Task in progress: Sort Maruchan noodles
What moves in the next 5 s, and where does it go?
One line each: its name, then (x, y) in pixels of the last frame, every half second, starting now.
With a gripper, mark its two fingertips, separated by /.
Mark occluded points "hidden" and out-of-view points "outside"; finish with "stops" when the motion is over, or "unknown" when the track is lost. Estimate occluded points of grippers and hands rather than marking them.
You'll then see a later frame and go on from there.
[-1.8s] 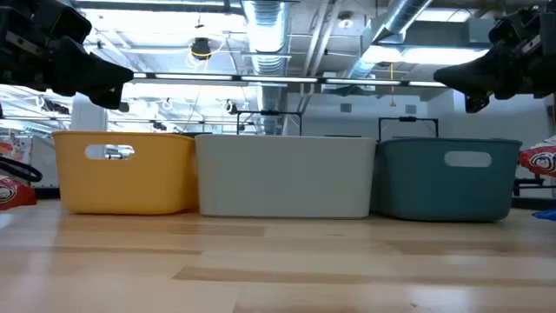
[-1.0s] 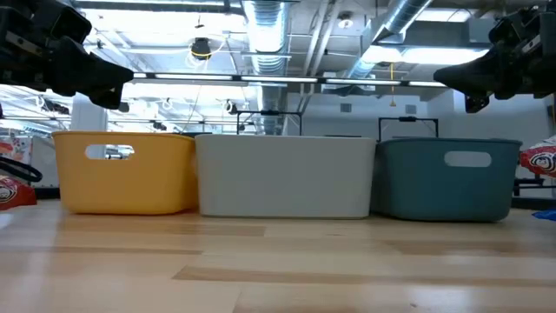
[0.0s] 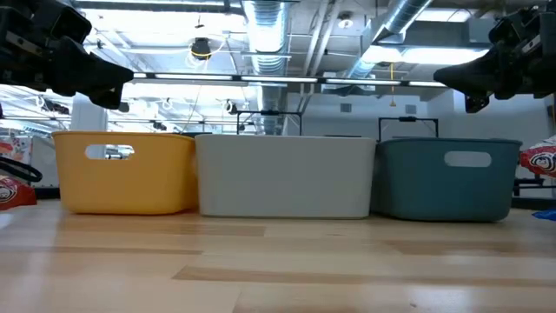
robot's left gripper: (131, 74)/(131, 74) (131, 74)/(131, 74) (131, 74)/(131, 74) (131, 74)/(131, 74) (131, 74)/(131, 74) (146, 43)/(146, 42) (163, 86)/(171, 84) (150, 155)/(162, 155) (150, 183)/(163, 184) (148, 188)/(149, 188) (169, 167)/(169, 167)

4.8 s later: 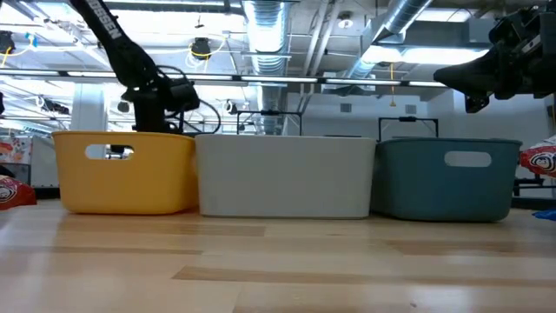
blue ramen packet: hidden hidden (195, 132) (196, 88) hidden hidden hidden hidden hidden hidden hidden
robot's left gripper: (157, 183)/(157, 183) (182, 143)/(182, 143) (196, 111)/(196, 111) (200, 64)/(200, 64) (167, 59)/(167, 59) (167, 77)/(165, 75) (121, 65)/(108, 39) outside outside outside outside

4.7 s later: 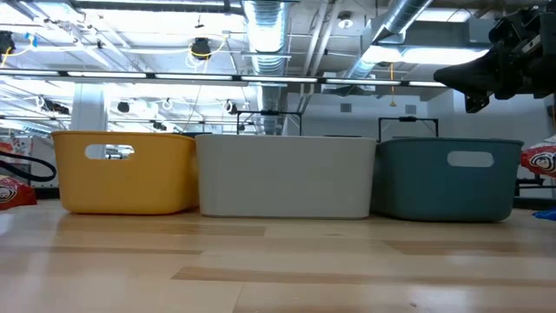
blue ramen packet: hidden hidden hidden (12, 89) (16, 107) (31, 162) (34, 177) (34, 179) (43, 178) (95, 165) (146, 152)
red ramen packet: (9, 192) (10, 193) (12, 193) (18, 197) (19, 202) (18, 197) (15, 196) (13, 197) (10, 199) (6, 203) (2, 208)
robot's left gripper: outside outside outside outside outside (76, 25)/(68, 16) (0, 100)/outside outside outside outside (145, 43)/(145, 43)

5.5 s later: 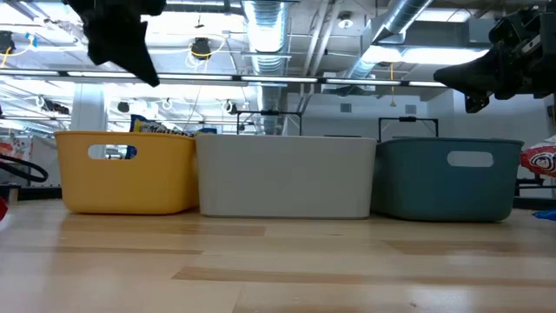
teal plastic bin: (445, 179) (445, 179) (445, 179) (445, 179) (445, 179) (445, 179) (445, 179) (445, 179) (445, 179) (445, 179) (457, 179)
robot's left gripper: (162, 81)/(162, 81) (210, 55)/(210, 55) (189, 6)/(189, 6) (188, 14)/(188, 14) (187, 19)/(187, 19) (187, 22)/(187, 22) (187, 23)/(187, 23) (187, 23)/(187, 23) (187, 26)/(187, 26) stops
robot's right gripper: (437, 76)/(435, 78) (437, 76)/(435, 78) (436, 66)/(435, 69) (411, 90)/(413, 94) (424, 167)/(444, 168) (422, 188)/(440, 187) (431, 187)/(431, 187) (418, 141)/(420, 141) (429, 184)/(450, 183) (429, 198)/(447, 196) (444, 198)/(444, 198)

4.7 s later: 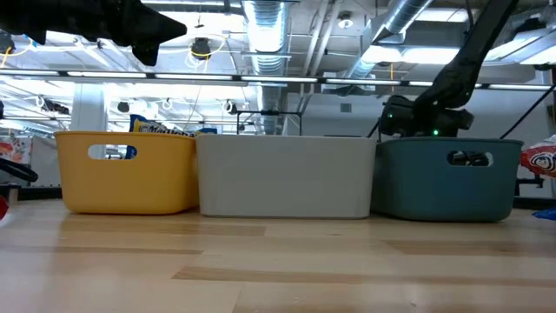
blue ramen packet: hidden hidden hidden hidden hidden hidden (362, 103) (258, 59) (189, 78) (160, 110) (156, 137)
teal plastic bin: (445, 179) (465, 178) stops
robot's left gripper: (186, 29)/(186, 29) (186, 29)/(186, 29) (186, 29)/(186, 29) (186, 29)/(186, 29) (186, 29)/(186, 29) (189, 36)/(189, 36) (190, 37)/(190, 37) (191, 33)/(191, 33) (191, 34)/(191, 34) (191, 35)/(191, 35) (190, 45)/(190, 45)
robot's right gripper: (441, 199)/(444, 199) (440, 188)/(440, 188) (427, 152)/(433, 152) (423, 171)/(441, 170) (428, 197)/(445, 194) (445, 182)/(446, 182) (363, 95)/(364, 95) (256, 48)/(256, 48) (177, 70)/(177, 70) (173, 75)/(183, 83) (232, 69)/(243, 78)

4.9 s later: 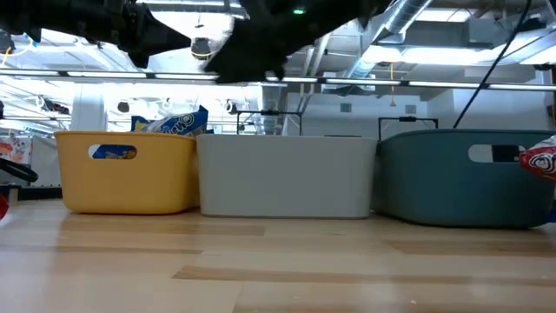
red ramen packet: hidden hidden hidden hidden hidden hidden hidden (374, 108) (397, 109) (425, 117) (456, 131)
robot's right gripper: (210, 66)/(221, 78) (344, 91)/(355, 94) (373, 132)/(388, 136) (374, 177)/(389, 180) (374, 184)/(389, 186) (392, 189)/(392, 189) (384, 146)/(384, 146) (376, 106)/(376, 106) (393, 78)/(393, 78) (422, 93)/(422, 93) (444, 105)/(444, 105)

